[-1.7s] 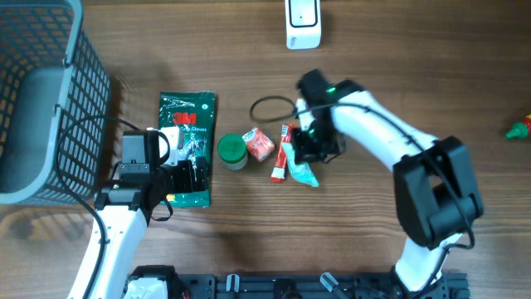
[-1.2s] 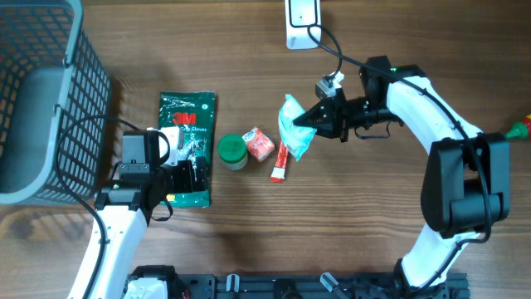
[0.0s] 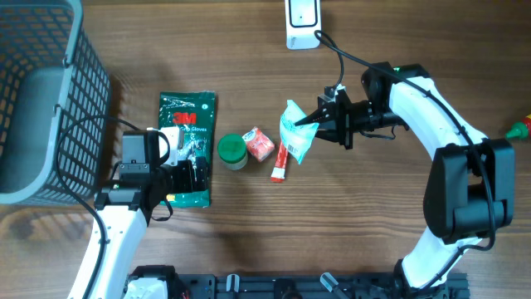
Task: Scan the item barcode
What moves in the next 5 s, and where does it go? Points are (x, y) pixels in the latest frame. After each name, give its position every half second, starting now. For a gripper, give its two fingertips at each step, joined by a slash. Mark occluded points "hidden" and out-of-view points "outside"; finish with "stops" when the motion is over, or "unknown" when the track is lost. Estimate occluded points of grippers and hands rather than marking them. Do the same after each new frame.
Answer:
teal plastic pouch: (297, 131) (304, 109) (283, 76) (275, 16) hidden hidden (475, 73) (486, 79) (497, 85) (509, 91) (509, 91)
robot's right gripper: (298, 126)/(298, 128) (302, 113)/(302, 113) (282, 85)/(283, 84) (278, 31)/(279, 30) (290, 2)/(291, 1) (318, 10)/(319, 10) (481, 58)/(484, 59) (484, 74)/(515, 100) (333, 73)/(359, 99) (248, 123)/(280, 142) (257, 142)/(280, 163)

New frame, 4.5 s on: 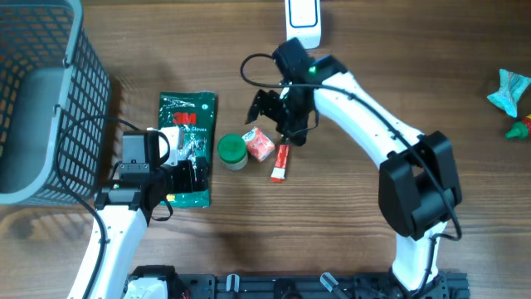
small red and white packet: (259, 144) (259, 144) (259, 144) (258, 143) (257, 143) (257, 140) (264, 130) (279, 150) (288, 163) (289, 158) (290, 154)
robot's right gripper: (248, 123)/(280, 142) (257, 142)/(280, 163) (259, 145)/(282, 162) (258, 135)/(275, 148) (258, 139)/(274, 152) (262, 145)/(265, 148) (273, 139)/(275, 140) (293, 152)/(294, 153) (301, 170)/(302, 171) (301, 169)/(302, 170) (301, 154)/(302, 155)

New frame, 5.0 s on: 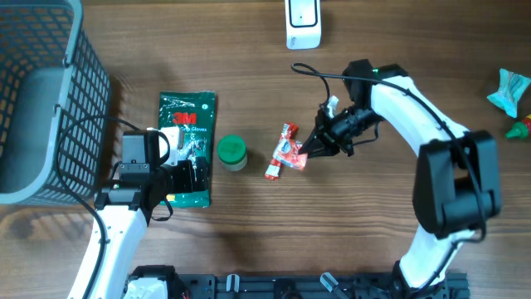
small red and white packet: (290, 154) (308, 109) (326, 65) (317, 25) (309, 7) (307, 4) (313, 26) (437, 87) (490, 113) (490, 118) (482, 120)
robot's right gripper: (301, 154)/(302, 155) (368, 126)/(370, 127) (349, 71)/(350, 71) (327, 30)/(328, 29) (316, 9)/(317, 9) (316, 3)/(318, 3) (307, 28)/(309, 28) (447, 75)/(449, 76) (506, 99)/(528, 122) (464, 72)/(482, 107) (306, 114)/(324, 122)

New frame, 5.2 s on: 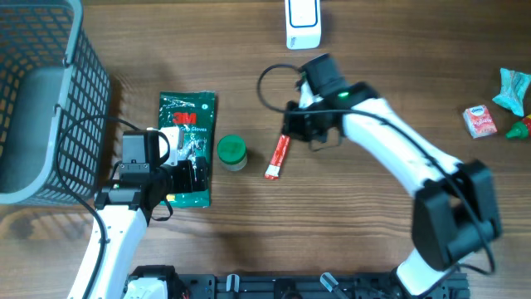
red stick sachet: (280, 151) (278, 151) (278, 152) (279, 153) (282, 153) (295, 147) (295, 147) (293, 147) (283, 145) (282, 147) (284, 143)
robot's right gripper: (281, 135)/(281, 135) (268, 163)/(268, 163) (263, 163)/(263, 163) (265, 166)/(265, 166) (277, 180)/(277, 180) (283, 149)/(314, 143) (289, 148)/(305, 142) (300, 159)/(308, 156) (290, 165)/(290, 164) (290, 163)/(290, 162) (296, 173)/(296, 173)

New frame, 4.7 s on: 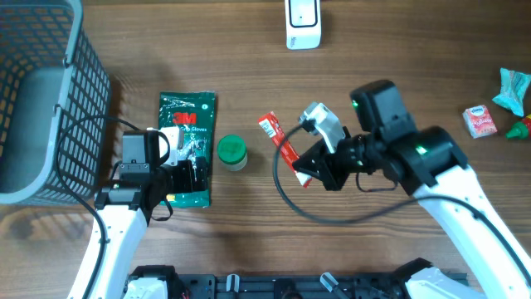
red stick sachet: (285, 149) (284, 137) (295, 45) (304, 30) (313, 16) (347, 19) (419, 47) (491, 75) hidden (491, 75) (491, 75)
robot's right gripper: (295, 166)/(295, 166) (297, 151)/(297, 150) (309, 56)/(310, 56) (335, 35)/(335, 35) (325, 20)/(325, 20) (362, 28)/(362, 28) (487, 77)/(495, 77) (462, 2)/(500, 21) (324, 61)/(343, 98) (232, 123)/(270, 137) (217, 130)/(254, 142)

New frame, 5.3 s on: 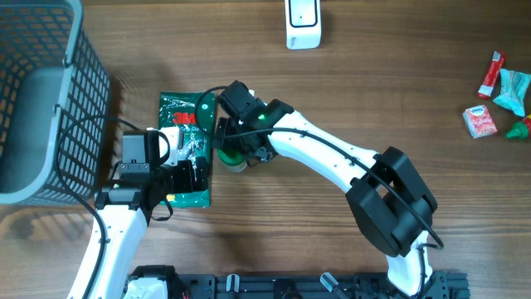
jar with green lid: (232, 154) (239, 161) (246, 168) (252, 175) (271, 169) (290, 163) (298, 160) (297, 161) (298, 160) (310, 151) (321, 142)
robot's right gripper: (219, 143)/(249, 152) (239, 157)/(269, 158) (258, 128)/(298, 131) (233, 173)/(271, 163) (255, 171)/(293, 163) (282, 133)/(324, 130) (281, 155)/(314, 135) (278, 170)/(306, 147) (284, 168)/(305, 157) (301, 140)/(327, 145) (309, 122)/(341, 145)

